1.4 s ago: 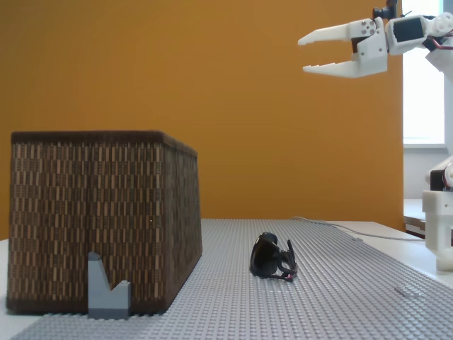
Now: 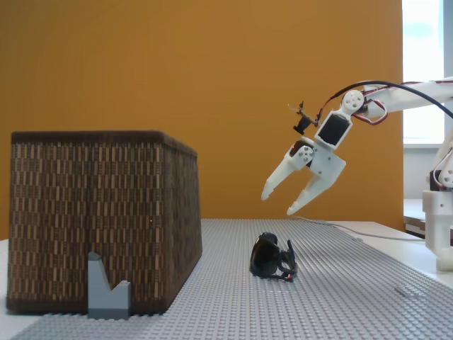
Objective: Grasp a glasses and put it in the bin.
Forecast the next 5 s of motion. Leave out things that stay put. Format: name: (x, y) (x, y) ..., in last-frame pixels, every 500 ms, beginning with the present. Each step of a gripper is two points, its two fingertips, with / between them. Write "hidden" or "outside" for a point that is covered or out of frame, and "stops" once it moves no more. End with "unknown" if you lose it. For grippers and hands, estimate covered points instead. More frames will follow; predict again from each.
black sunglasses: (271, 258) (270, 258) (270, 258) (269, 258) (288, 255) (250, 192) (223, 131) (201, 122) (191, 132) (186, 137) (183, 137)
gripper: (283, 212)/(263, 198) (294, 243)/(271, 232) (287, 246)/(263, 232) (265, 233)/(245, 216) (268, 253)/(265, 251) (249, 186)/(249, 186) (232, 72)/(232, 72) (193, 47)/(193, 47) (151, 107)/(151, 107) (134, 174)/(131, 169) (129, 182)/(117, 154)

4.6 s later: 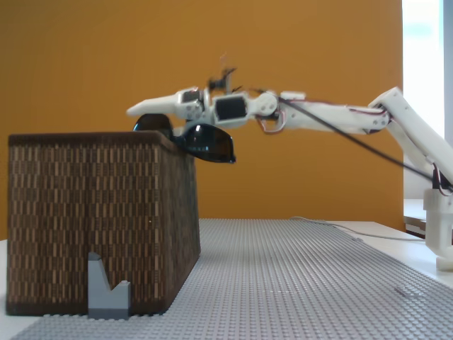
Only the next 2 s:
black sunglasses: (185, 138) (182, 135) (184, 138) (213, 174) (213, 176)
gripper: (133, 182)/(126, 165) (129, 181)/(116, 153) (132, 130)/(122, 96) (171, 173)/(148, 144) (186, 120)/(186, 120)

